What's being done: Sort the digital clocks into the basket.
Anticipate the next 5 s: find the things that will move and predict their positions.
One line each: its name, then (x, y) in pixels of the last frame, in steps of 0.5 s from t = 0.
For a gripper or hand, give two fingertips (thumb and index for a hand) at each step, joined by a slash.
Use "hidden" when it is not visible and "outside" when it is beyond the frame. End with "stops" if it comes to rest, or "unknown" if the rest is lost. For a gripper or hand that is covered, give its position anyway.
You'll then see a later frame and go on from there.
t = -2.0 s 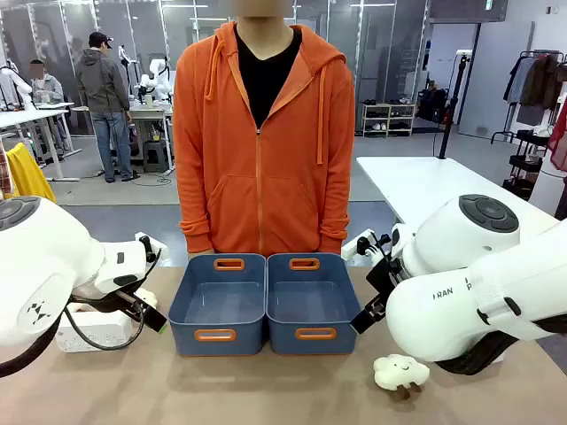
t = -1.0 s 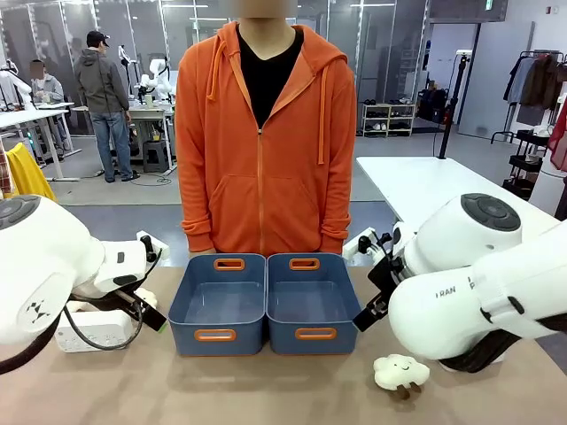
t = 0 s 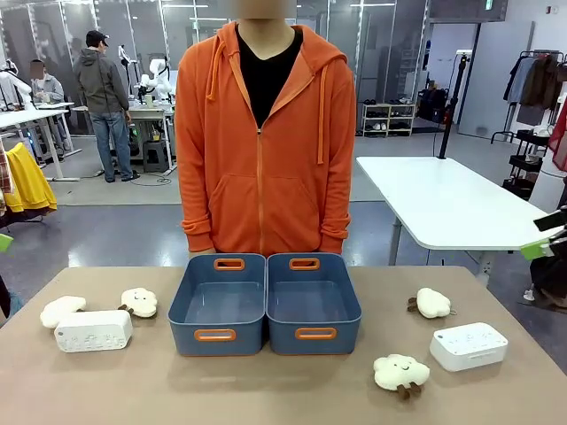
white cloud plush toy: (138, 302) (151, 295) (163, 288) (175, 281) (248, 283) (321, 285) (315, 294) (310, 302) stops
hand on the left: (211, 270)/(204, 280) (202, 270)/(193, 283) (193, 269)/(183, 286) (183, 269)/(172, 289) (249, 272)/(239, 290) (315, 274)/(307, 292) (294, 251)/(293, 263) (277, 233)/(280, 241) (272, 237)/(272, 246) (270, 253)/(265, 262) (247, 253)/(242, 260)
hand on the right: outside outside outside (330, 265)/(336, 274) (340, 264)/(346, 271) (349, 263)/(355, 269) (340, 254)/(345, 261) (333, 247)/(338, 254) (337, 244)/(342, 252) (345, 258)/(349, 265) (355, 261)/(360, 268)
robot's right gripper: (535, 228)/(522, 252) (532, 229)/(519, 253) (534, 229)/(520, 253) (533, 229)/(519, 252) (533, 228)/(519, 252) (533, 228)/(519, 252) (520, 244)/(521, 276) (481, 277)/(522, 313) (466, 295)/(504, 326) (458, 320)/(491, 352) (456, 337)/(481, 362)

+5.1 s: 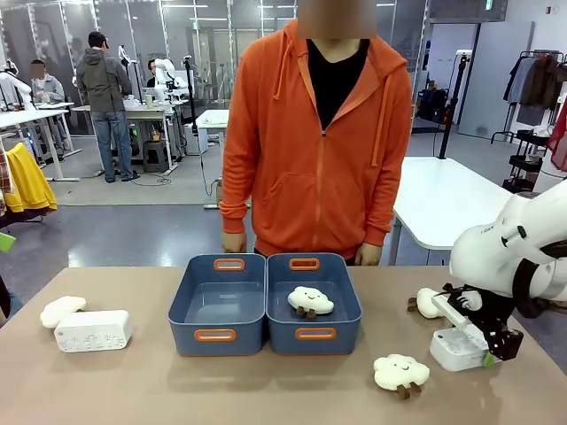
white digital clock: (469, 346) (469, 345) (439, 280) (415, 228) hidden hidden hidden (268, 225) (258, 241) (241, 269) (225, 296)
white cloud plush toy: (431, 303) (431, 303) (414, 292) (394, 284) (361, 292) (328, 300) (301, 306) stops
hand on the left: (243, 252)/(237, 259) (263, 257)/(258, 265) (258, 253)/(252, 261) (251, 251)/(245, 259) (239, 258)/(233, 266) (227, 265)/(222, 273) (217, 270)/(212, 279) (211, 270)/(206, 279) outside outside outside
hand on the right: (357, 261)/(362, 269) (357, 261)/(363, 267) (375, 271)/(389, 282) (389, 276)/(408, 291) (383, 260)/(397, 274) (377, 244)/(386, 258) (373, 231)/(377, 245) outside outside outside (345, 268)/(349, 276)
robot's right gripper: (460, 345)/(475, 360) (459, 336)/(484, 363) (487, 273)/(514, 302) (382, 219)/(390, 245) (417, 175)/(423, 210) (545, 185)/(549, 218) (557, 186)/(560, 218) (380, 197)/(390, 234) (229, 242)/(232, 273) (208, 268)/(208, 295) (220, 292)/(220, 317)

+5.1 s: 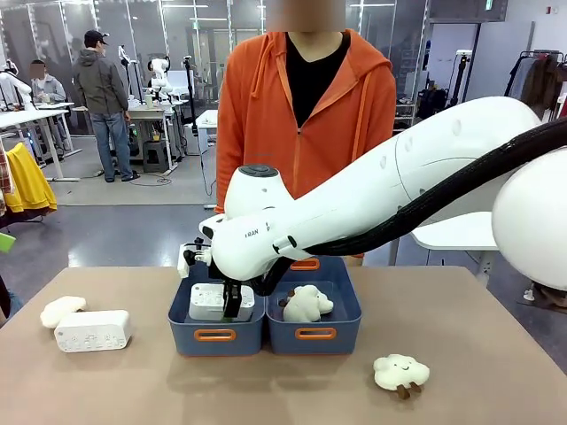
white cloud plush toy: (64, 312) (64, 312) (64, 312) (64, 312) (64, 312) (64, 312) (67, 311) (74, 301) (123, 288) (238, 289) (331, 291)
hand on the left: outside outside outside outside (182, 256)/(178, 264) (124, 268)/(107, 278) (89, 299)/(54, 307) (96, 301)/(72, 310) (136, 290)/(115, 303) (251, 292)/(233, 305) (339, 282)/(327, 295)
hand on the right: (345, 268)/(349, 276) (346, 268)/(352, 276) (346, 268)/(351, 276) (343, 268)/(348, 276) outside (298, 263)/(302, 271) (296, 260)/(301, 269) (304, 259)/(308, 267) (318, 260)/(323, 268) (337, 260)/(341, 267) (350, 259)/(355, 265)
robot's left gripper: (9, 247)/outside (9, 247)/outside (9, 247)/outside (9, 247)/outside (8, 247)/outside (8, 247)/outside (8, 247)/outside (8, 247)/outside (11, 257)/outside (8, 263)/outside outside
robot's right gripper: (225, 293)/(224, 320) (235, 288)/(234, 317) (235, 290)/(234, 318) (234, 290)/(233, 318) (266, 249)/(265, 280) (390, 238)/(385, 266) (499, 259)/(488, 279) (532, 273)/(518, 284) (529, 268)/(515, 282) stops

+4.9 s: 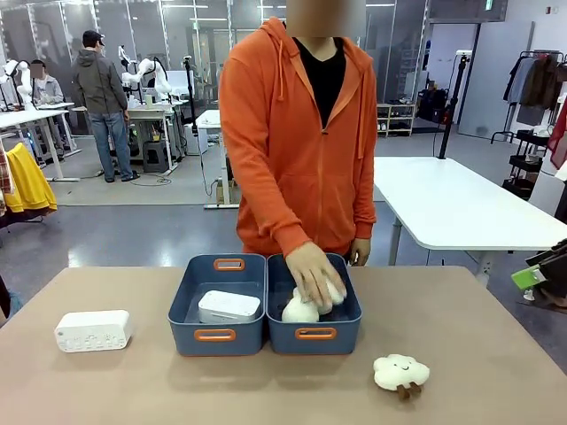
white digital clock: (93, 331) (93, 331) (93, 331) (93, 331) (93, 331) (94, 323) (95, 301) (175, 264) (217, 278) (212, 293) (199, 303)
white cloud plush toy: (401, 375) (401, 375) (401, 375) (401, 375) (401, 375) (401, 375) (401, 375) (401, 375) (401, 367) (399, 331) (347, 267)
hand on the left: (343, 293)/(327, 306) (326, 236)/(327, 250) (279, 242)/(280, 254) (224, 263)/(222, 273) (229, 266)/(223, 276) (245, 261)/(240, 271) (253, 258)/(248, 267) (252, 249)/(246, 257) (250, 244)/(244, 253) (245, 248)/(239, 256) (241, 251)/(235, 260)
hand on the right: (352, 259)/(356, 266) (345, 256)/(348, 264) (343, 256)/(346, 264) (342, 255)/(346, 264) (346, 259)/(350, 267) (353, 259)/(357, 266) (359, 252)/(361, 259) (385, 297)/(405, 317) (384, 339)/(402, 366) (388, 314)/(401, 337) (341, 252)/(348, 272)
robot's left gripper: outside outside/(10, 254) (58, 334)/(75, 297) (82, 330)/(97, 298) (80, 344)/(94, 314) (93, 342)/(95, 335) (92, 324)/(97, 310) (173, 268)/(169, 257) (227, 293)/(217, 282) (224, 294)/(207, 276) (216, 287)/(198, 269)

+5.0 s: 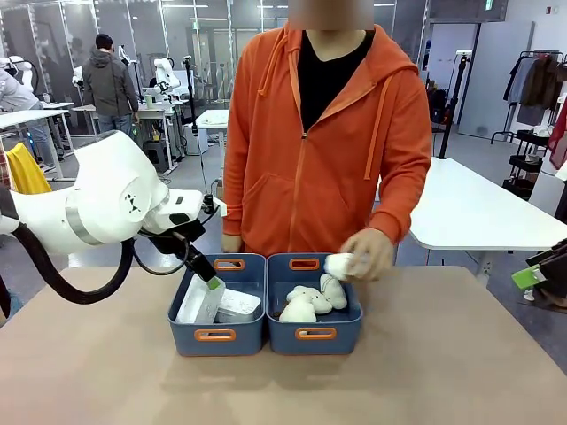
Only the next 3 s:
white cloud plush toy: (347, 267) (310, 297) stops
hand on the left: (241, 251)/(235, 260) (234, 256)/(228, 265) (220, 268)/(214, 277) (220, 268)/(214, 277) (229, 264)/(224, 272) (243, 256)/(237, 265) (237, 259)/(232, 268)
hand on the right: (341, 252)/(348, 272) (295, 280)/(302, 299) (400, 223)/(418, 234) (357, 234)/(365, 242) (346, 251)/(349, 259) (347, 269)/(353, 277) (348, 271)/(353, 279)
robot's left gripper: (216, 287)/(198, 269) (169, 286)/(163, 271) (8, 236)/(31, 215) outside/(0, 212) stops

